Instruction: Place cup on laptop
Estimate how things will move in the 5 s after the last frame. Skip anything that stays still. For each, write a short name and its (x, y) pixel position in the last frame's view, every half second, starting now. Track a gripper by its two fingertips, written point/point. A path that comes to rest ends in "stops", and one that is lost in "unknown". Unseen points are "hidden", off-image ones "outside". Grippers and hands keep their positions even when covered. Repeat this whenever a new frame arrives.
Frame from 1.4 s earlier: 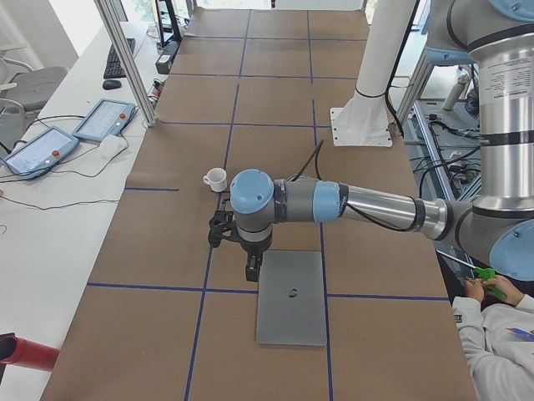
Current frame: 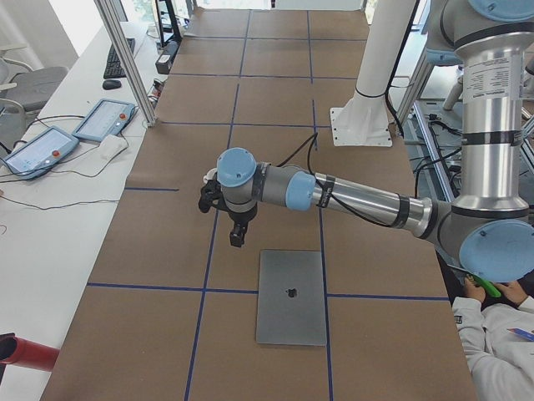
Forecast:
white cup: (216, 180) (216, 180) (216, 180) (216, 180) (216, 180) (217, 181) (219, 182) (235, 206) (262, 247) (281, 270) (291, 284)
robot gripper: (236, 246)/(239, 241) (221, 218)/(223, 213) (208, 192)/(208, 187) (206, 191)/(207, 185) (204, 189)/(205, 184) (204, 188)/(205, 183) (204, 187)/(205, 184) (218, 210)/(219, 208) (243, 252)/(245, 250) (264, 278)/(265, 275) (272, 292)/(273, 288)

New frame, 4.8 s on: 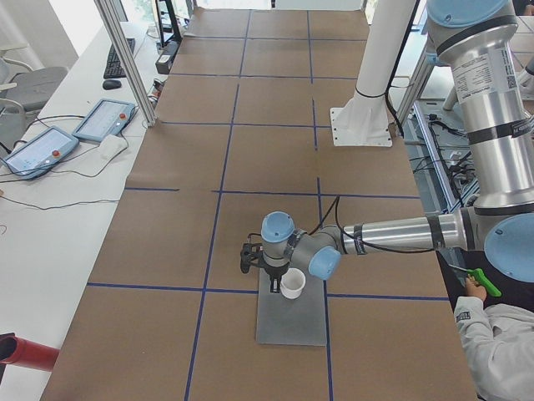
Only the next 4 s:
robot gripper: (275, 292)/(275, 289) (269, 292)/(270, 287) (263, 291)/(265, 285) (258, 290)/(259, 282) (259, 288)/(261, 281) stops

